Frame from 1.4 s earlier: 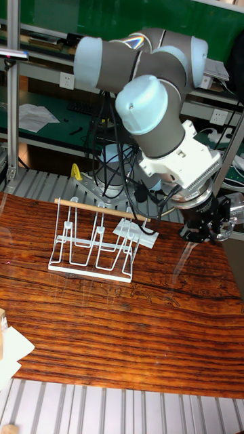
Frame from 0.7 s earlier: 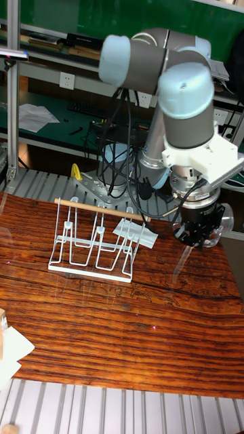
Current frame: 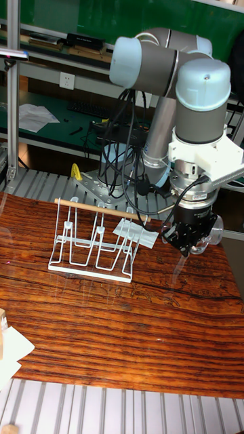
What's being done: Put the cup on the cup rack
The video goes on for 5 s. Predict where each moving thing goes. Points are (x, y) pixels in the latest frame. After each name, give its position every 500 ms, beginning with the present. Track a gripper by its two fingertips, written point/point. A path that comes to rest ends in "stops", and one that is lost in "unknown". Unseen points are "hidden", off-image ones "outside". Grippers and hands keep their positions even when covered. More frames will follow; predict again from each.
clear glass mug: (194, 231) (197, 224) (199, 217) (199, 212) (183, 213) (176, 214) (170, 214) (171, 214) (170, 214) (167, 215) (158, 219)
black two-finger gripper: (185, 257)/(192, 244) (187, 251)/(194, 239) (189, 246)/(196, 234) (189, 242)/(195, 230) (177, 244)/(182, 232) (170, 245)/(176, 233) (165, 245)/(171, 233) (166, 246)/(172, 234) (166, 246)/(172, 234) (164, 247)/(169, 235) (155, 249)/(161, 237)

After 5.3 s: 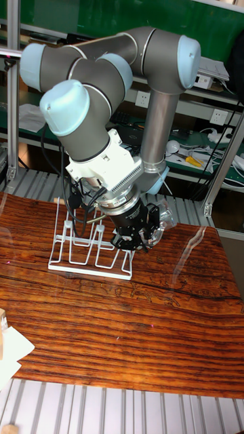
clear glass mug: (150, 222) (148, 224) (146, 226) (146, 228) (145, 229) (147, 227) (150, 222) (153, 217) (150, 216) (146, 215) (144, 216)
black two-finger gripper: (147, 252)/(153, 240) (144, 254)/(151, 242) (141, 256)/(149, 243) (140, 257)/(148, 245) (139, 258)/(146, 246) (141, 256)/(148, 244) (145, 251)/(152, 240) (149, 248)/(154, 236) (146, 247)/(151, 236) (144, 246)/(149, 236) (142, 248)/(147, 238)

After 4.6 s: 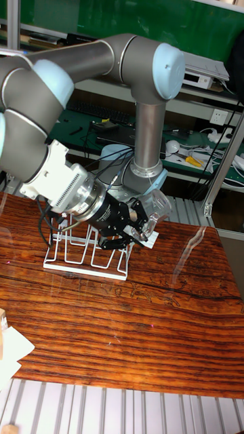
clear glass mug: (146, 214) (144, 216) (142, 218) (140, 220) (140, 221) (139, 223) (136, 228) (135, 231) (134, 234) (133, 236) (133, 236)
black two-finger gripper: (143, 246)/(148, 236) (142, 248)/(146, 238) (141, 250)/(145, 241) (140, 252)/(143, 243) (139, 253)/(143, 244) (139, 255)/(142, 246) (136, 259)/(139, 251) (134, 262)/(138, 254) (134, 265)/(137, 257) (134, 266)/(137, 259) (134, 266)/(137, 260)

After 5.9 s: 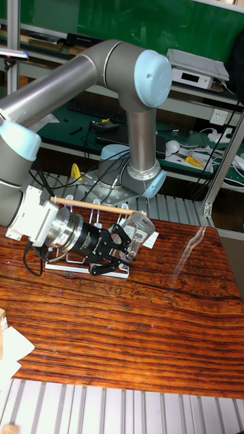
clear glass mug: (132, 237) (132, 238) (131, 239) (130, 241) (129, 243) (129, 243) (129, 244) (127, 245) (125, 245) stops
black two-finger gripper: (133, 267)/(136, 260) (133, 268)/(136, 261) (133, 268)/(135, 262) (132, 270)/(135, 263) (132, 271)/(134, 265) (132, 272)/(135, 265) (133, 272)/(135, 264) (132, 273)/(135, 262) (130, 275)/(134, 260) (129, 277)/(133, 258) (126, 277)/(130, 257)

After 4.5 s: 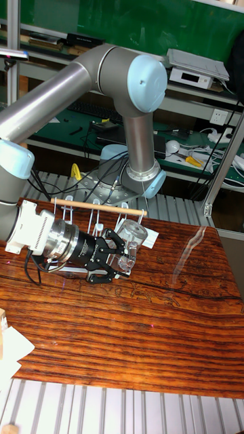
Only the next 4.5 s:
black two-finger gripper: (129, 277)/(133, 258) (126, 277)/(130, 257) (122, 278)/(127, 256) (117, 274)/(124, 252) (112, 269)/(119, 248) (102, 264)/(109, 247) (90, 260)/(97, 250) (82, 259)/(89, 250) (73, 260)/(80, 249) (67, 260)/(74, 248)

